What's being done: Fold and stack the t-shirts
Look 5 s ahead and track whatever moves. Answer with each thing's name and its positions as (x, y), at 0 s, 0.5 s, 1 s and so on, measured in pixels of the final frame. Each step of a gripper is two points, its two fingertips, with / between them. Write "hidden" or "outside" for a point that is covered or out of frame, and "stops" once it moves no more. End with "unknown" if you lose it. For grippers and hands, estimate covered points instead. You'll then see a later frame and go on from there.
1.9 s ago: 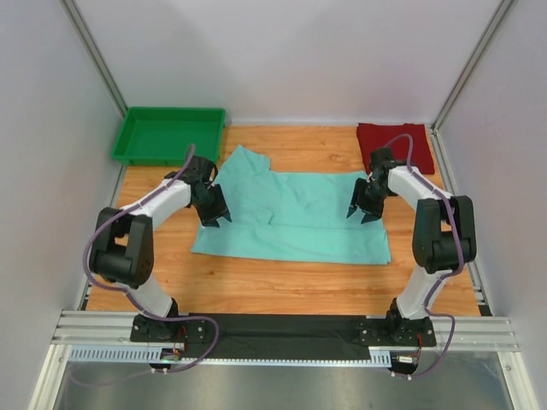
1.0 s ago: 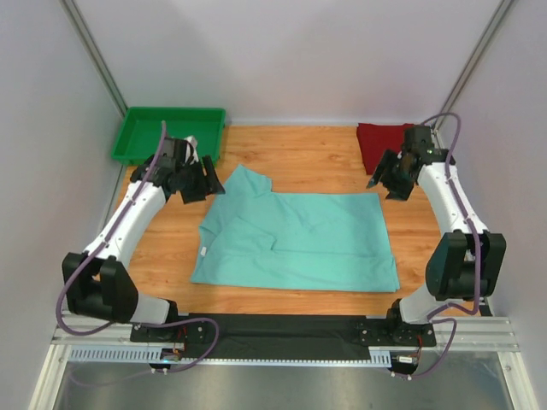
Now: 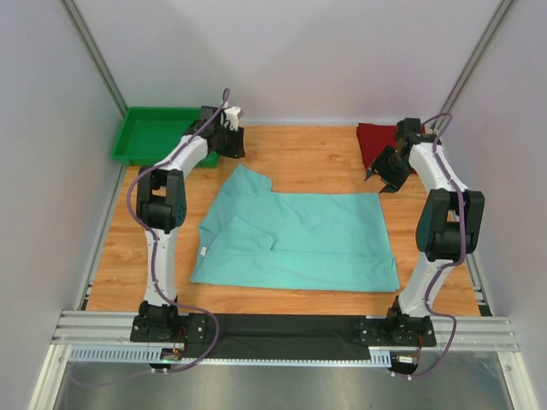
robot's left gripper: (237, 153)/(245, 155) (237, 159)/(245, 161) (242, 167)/(246, 167) (244, 168)/(244, 168) (246, 163)/(246, 163) (247, 162)/(247, 162) (247, 158)/(247, 158) (242, 156)/(242, 156) (232, 176)/(232, 176) (224, 197)/(224, 197) (219, 222)/(219, 222)
robot's right gripper: (367, 181)/(380, 191) (365, 184)/(378, 194) (365, 188)/(377, 199) (369, 190)/(377, 200) (369, 187)/(374, 197) (368, 189)/(372, 196) (366, 193)/(368, 197) (368, 192)/(368, 192) (370, 207)/(370, 207) (372, 216)/(372, 216) (374, 232)/(374, 232)

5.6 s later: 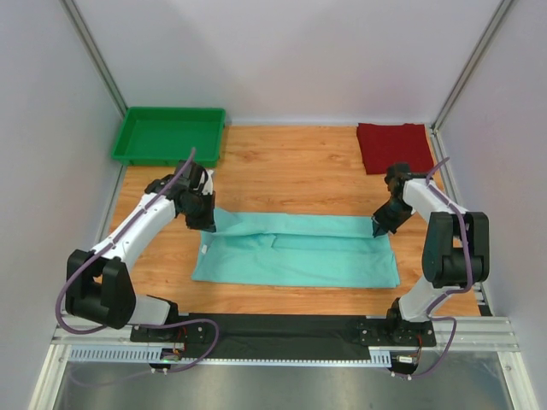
robot's left gripper: (215, 230)/(215, 230) (214, 243)/(214, 243) (215, 250)/(215, 250) (197, 253)/(218, 249) (206, 218)/(218, 215) (207, 215)/(217, 213) (205, 219)/(216, 217) (209, 222)/(214, 221) (201, 223)/(212, 222) (222, 229)/(236, 228) (231, 244)/(237, 242)
robot's right gripper: (376, 236)/(376, 236) (377, 244)/(377, 244) (377, 251)/(377, 251) (376, 241)/(387, 250) (371, 203)/(382, 211) (374, 219)/(386, 226) (380, 224)/(391, 229) (383, 230)/(387, 231) (386, 228)/(393, 231) (321, 208)/(334, 210) (260, 227)/(261, 227)

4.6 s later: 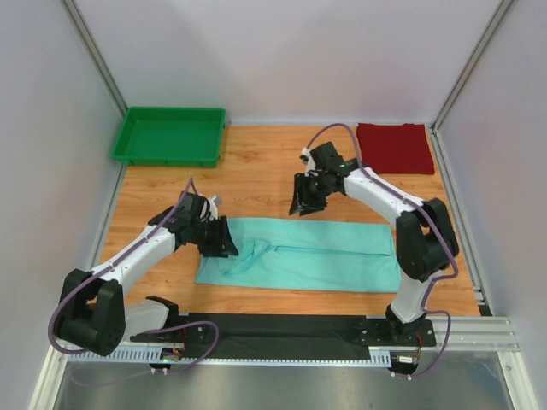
teal t-shirt: (298, 255) (298, 255) (298, 255) (298, 255) (301, 253) (308, 243) (311, 225) (307, 218) (300, 220) (290, 223) (290, 224)
robot's left gripper: (228, 254)/(238, 252) (230, 240)/(236, 238) (229, 242)/(235, 239) (227, 249)/(238, 244) (231, 248)/(254, 236) (248, 218)/(272, 215) (261, 177)/(279, 187) (263, 154)/(279, 170) (267, 143)/(282, 160) (244, 95)/(270, 102) (254, 158)/(277, 158)
robot's right gripper: (292, 213)/(300, 213) (258, 233)/(259, 233) (268, 258)/(269, 258) (280, 234)/(291, 233) (323, 228)/(343, 223) (342, 216)/(363, 215) (337, 223)/(358, 223) (332, 236)/(353, 235) (314, 257)/(336, 257) (302, 249)/(326, 250) (347, 214)/(370, 220)

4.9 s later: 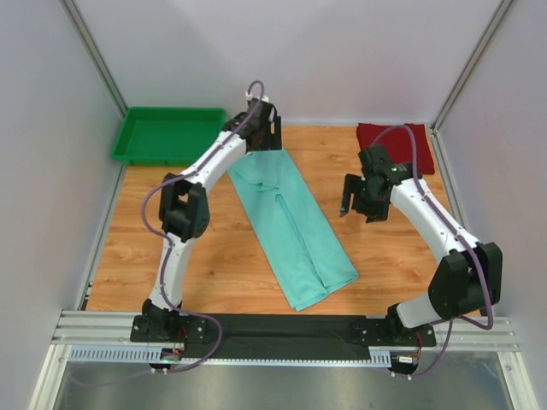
teal t-shirt: (290, 224) (290, 224) (300, 220) (305, 224) (304, 223) (293, 214) (283, 205) (283, 205) (283, 205) (283, 208) (281, 199)
robot's left gripper: (254, 146)/(277, 145) (253, 170)/(275, 165) (279, 168)/(298, 162) (277, 161)/(300, 161) (228, 179)/(256, 179) (215, 223)/(242, 223) (237, 267)/(249, 264) (242, 270)/(255, 265) (246, 273)/(254, 269) (252, 277)/(252, 277) (259, 245)/(259, 245)
robot's right gripper: (342, 215)/(366, 221) (345, 222)/(370, 228) (333, 226)/(361, 233) (313, 250)/(342, 249) (297, 247)/(324, 243) (276, 226)/(304, 226) (317, 253)/(328, 255) (312, 264)/(319, 267) (313, 270)/(319, 273) (315, 276)/(315, 276) (314, 241)/(314, 241)

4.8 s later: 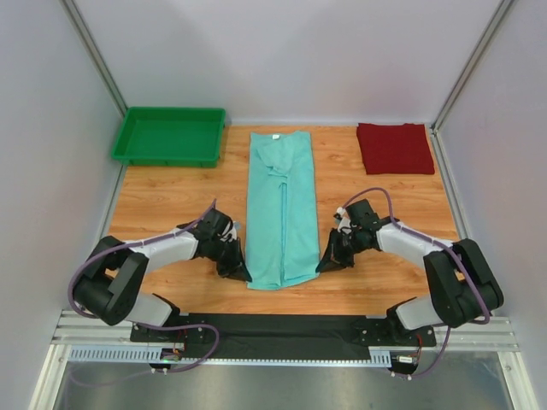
teal t-shirt: (281, 211) (280, 180) (280, 176) (282, 182) (284, 204) (284, 205) (285, 205) (283, 208) (279, 209) (277, 214) (277, 214)
robot's left gripper: (251, 279)/(251, 279) (261, 191)/(261, 191) (261, 185)/(261, 185) (255, 208)/(255, 208) (232, 266)/(245, 261) (249, 227)/(252, 226) (248, 229)/(253, 228) (256, 215)/(258, 214) (243, 205)/(252, 203) (245, 275)/(252, 272) (233, 278)/(243, 272)
robot's right gripper: (316, 270)/(316, 270) (312, 200)/(312, 200) (311, 188)/(311, 188) (315, 204)/(315, 204) (321, 247)/(329, 251) (308, 222)/(308, 222) (308, 237)/(308, 237) (301, 219)/(301, 219) (304, 230)/(305, 231) (311, 262)/(315, 265) (315, 279)/(324, 283)

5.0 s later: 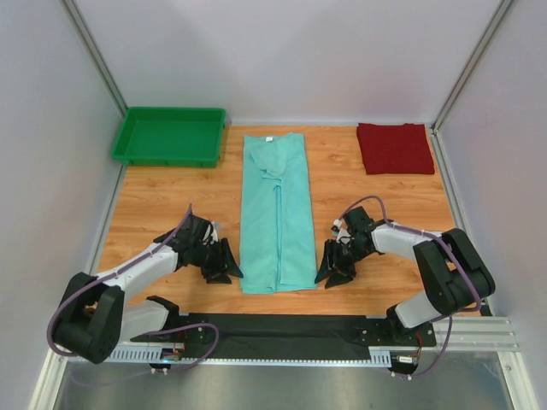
teal t-shirt: (277, 214) (277, 214) (277, 214) (278, 220) (280, 214) (283, 204) (285, 196) (285, 192) (285, 189) (285, 189) (278, 221)
robot's left gripper: (231, 281)/(242, 275) (238, 287)/(248, 281) (241, 288)/(246, 285) (243, 288)/(243, 288) (238, 304)/(238, 304) (265, 206)/(265, 206) (263, 197)/(263, 197) (258, 190)/(258, 190) (246, 173)/(254, 171) (263, 212)/(264, 212) (253, 261)/(255, 261)
robot's right gripper: (315, 281)/(323, 286) (311, 284)/(320, 289) (309, 281)/(317, 285) (312, 284)/(312, 284) (318, 311)/(318, 311) (307, 223)/(307, 223) (313, 206)/(313, 206) (314, 201)/(314, 201) (323, 181)/(331, 186) (297, 218)/(297, 218) (306, 264)/(306, 264)

